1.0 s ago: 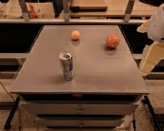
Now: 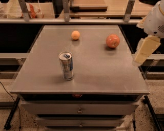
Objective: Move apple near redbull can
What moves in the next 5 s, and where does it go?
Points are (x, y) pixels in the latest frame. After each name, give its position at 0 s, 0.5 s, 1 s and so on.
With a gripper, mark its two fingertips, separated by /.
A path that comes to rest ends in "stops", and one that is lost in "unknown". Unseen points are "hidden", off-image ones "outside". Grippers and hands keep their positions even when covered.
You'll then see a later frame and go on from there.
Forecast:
red apple: (113, 41) (113, 41) (113, 41) (113, 41) (113, 41) (113, 41) (113, 41) (113, 41) (113, 41) (112, 40) (111, 36)
robot gripper: (135, 64)/(137, 26) (129, 58)/(137, 26) (124, 52)/(136, 27) (118, 48)/(134, 27) (113, 46)/(129, 27) (110, 45)/(125, 27) (107, 45)/(121, 28) (106, 45)/(117, 30) (107, 46)/(112, 36) (106, 45)/(110, 36) (107, 42)/(110, 31)

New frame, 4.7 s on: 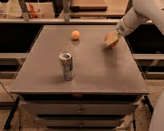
red apple: (111, 40) (111, 34) (108, 33) (104, 33) (104, 34) (99, 44) (93, 53) (88, 60) (84, 63) (83, 64) (82, 63)
robot gripper: (107, 45)/(110, 35) (107, 40)/(111, 30) (105, 39)/(108, 27) (103, 40)/(105, 27) (102, 41)/(104, 28) (98, 51)/(98, 37) (94, 61)/(92, 46) (90, 68)/(85, 52) (86, 71)/(82, 55) (84, 72)/(81, 55) (84, 72)/(80, 55)

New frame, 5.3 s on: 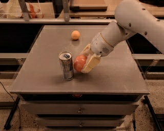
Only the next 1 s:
robot gripper: (83, 72)/(80, 55) (84, 73)/(80, 53) (89, 78)/(82, 47)

